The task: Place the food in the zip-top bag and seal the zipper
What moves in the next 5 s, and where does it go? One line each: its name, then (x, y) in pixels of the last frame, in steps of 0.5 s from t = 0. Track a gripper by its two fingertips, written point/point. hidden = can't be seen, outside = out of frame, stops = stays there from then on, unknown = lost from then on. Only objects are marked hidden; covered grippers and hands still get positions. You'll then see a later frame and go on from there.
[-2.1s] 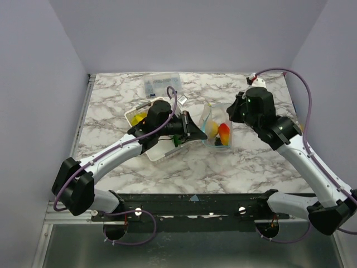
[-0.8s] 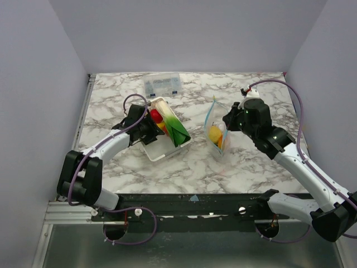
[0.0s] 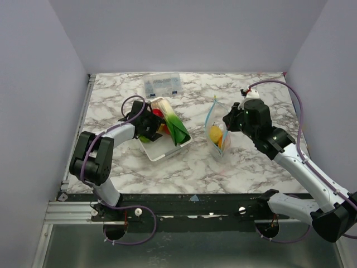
red pomegranate: (157, 116) (157, 116) (156, 117) (154, 118) (154, 118) (154, 118) (152, 116) (162, 108) (200, 116) (211, 133) (211, 141)
left gripper: (156, 140)/(166, 122) (157, 139)/(166, 119) (150, 136)/(161, 119) (145, 125)/(159, 112) (146, 120)/(160, 109) (147, 122)/(160, 111) (145, 120)/(158, 110) (159, 110)/(163, 104) (198, 117)/(199, 114) (212, 122)/(210, 118) (191, 120)/(191, 114)

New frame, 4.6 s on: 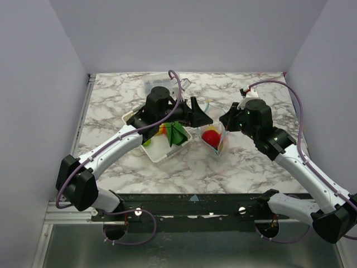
green star fruit: (142, 137) (142, 137) (142, 137) (142, 137) (142, 137) (142, 137) (143, 136) (147, 136) (153, 137) (156, 140) (155, 140)
left gripper: (213, 123)/(210, 118) (183, 118)/(184, 112) (156, 120)/(161, 112) (145, 130)/(162, 121) (139, 136)/(161, 127) (140, 138)/(160, 131) (142, 138)/(159, 133) (147, 138)/(161, 134) (150, 139)/(167, 135) (147, 142)/(169, 135) (146, 143)/(166, 136)

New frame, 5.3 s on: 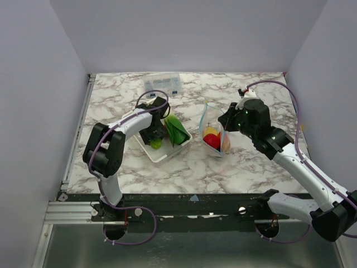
green star fruit: (155, 140) (153, 130) (194, 125) (211, 122) (210, 132) (210, 143) (208, 143) (207, 144) (207, 144) (208, 146) (210, 147)
left gripper: (147, 144)/(164, 138) (146, 135)/(161, 127) (197, 130)/(199, 126) (215, 127)/(215, 124) (208, 120)/(207, 117) (201, 113)/(198, 109) (176, 120)/(180, 114) (151, 129)/(165, 121) (146, 136)/(161, 123) (154, 137)/(165, 123) (152, 136)/(163, 122)

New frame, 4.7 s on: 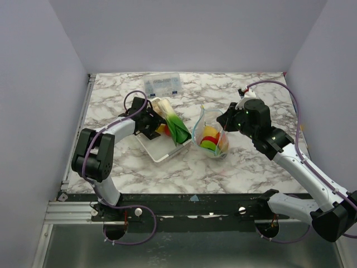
yellow banana: (152, 127) (150, 125) (148, 123) (145, 121) (141, 117) (138, 113) (142, 110) (179, 118) (201, 124) (203, 133) (202, 137)
green bok choy: (175, 123) (169, 128) (162, 134) (156, 139) stops
yellow pear: (210, 132) (209, 133) (209, 133) (209, 133) (209, 133) (209, 133) (208, 133) (205, 134) (203, 132) (203, 129) (205, 128)
red-orange mango: (222, 141) (222, 141) (221, 140) (221, 140) (221, 140) (221, 140) (220, 140) (217, 139) (213, 136) (213, 133) (215, 134)
beige garlic bulb: (157, 107) (156, 109) (155, 111) (154, 112) (153, 112) (151, 111) (150, 111) hidden hidden hidden hidden
left gripper: (156, 137)/(166, 122) (151, 136)/(161, 122) (146, 134)/(157, 122) (141, 132)/(151, 121) (138, 127)/(146, 119) (135, 122)/(140, 116) (139, 118)/(143, 114) (176, 121)/(177, 118) (199, 125)/(198, 122) (203, 130)/(201, 127) (196, 131)/(193, 126)

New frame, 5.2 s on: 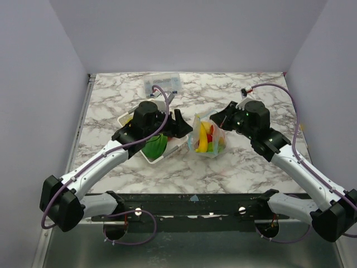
clear zip-top bag: (208, 135) (208, 133) (214, 130) (215, 131) (216, 133) stops
red pomegranate: (205, 140) (206, 139) (210, 140) (212, 140) (214, 140) (216, 140) stops
green star fruit: (211, 147) (210, 146) (218, 149) (218, 149) (219, 149) (220, 149) (224, 148) stops
yellow banana: (202, 138) (202, 137) (210, 137) (210, 138) (211, 139) (211, 140) (215, 142) stops
yellow star fruit: (133, 124) (133, 124) (133, 124) (133, 124) (133, 124) (133, 124) (133, 124) (132, 123) (132, 123) (149, 109) (196, 124)
red-orange mango: (216, 134) (213, 132) (218, 136) (220, 135) (221, 135) stops
left gripper: (192, 131)/(189, 126) (199, 138)/(198, 137) (208, 133)/(208, 131) (183, 129)/(188, 127) (158, 125)/(169, 123) (134, 121)/(150, 119) (134, 119)/(147, 122) (133, 119)/(145, 123) (132, 118)/(143, 122) (143, 112)/(152, 110) (196, 125)/(196, 122)
right gripper: (210, 117)/(211, 118) (214, 116)/(215, 117) (222, 114)/(223, 116) stops

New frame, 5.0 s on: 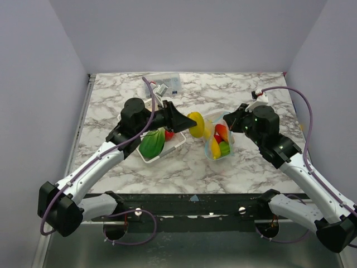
clear zip-top bag: (218, 135) (216, 135) (216, 136) (216, 136) (216, 136) (221, 138) (225, 139) (224, 138) stops
yellow star fruit: (196, 125) (217, 137) (218, 143) (219, 148) (219, 149) (225, 149) (230, 150) (228, 149) (226, 148) stops
yellow pear: (208, 129) (208, 128) hidden hidden (206, 130) (210, 130) (213, 131) stops
red-orange mango: (222, 132) (220, 131) (219, 132) (219, 132) (221, 130) (224, 136) (227, 139) (228, 137) stops
left gripper: (196, 125)/(196, 122) (217, 140)/(218, 136) (218, 139)/(217, 134) (219, 138)/(216, 133) (208, 154)/(210, 150) (213, 149)/(214, 146) (216, 146)/(216, 144) (211, 142)/(209, 138) (182, 142)/(186, 138) (174, 138)/(181, 136) (165, 134)/(177, 133)
right gripper: (223, 117)/(224, 118) (221, 116)/(222, 117) (221, 116)/(222, 117) (221, 116)/(223, 117) (222, 116)/(223, 117) (230, 116)/(231, 118) (237, 118)/(238, 119) (236, 118)/(237, 120) stops

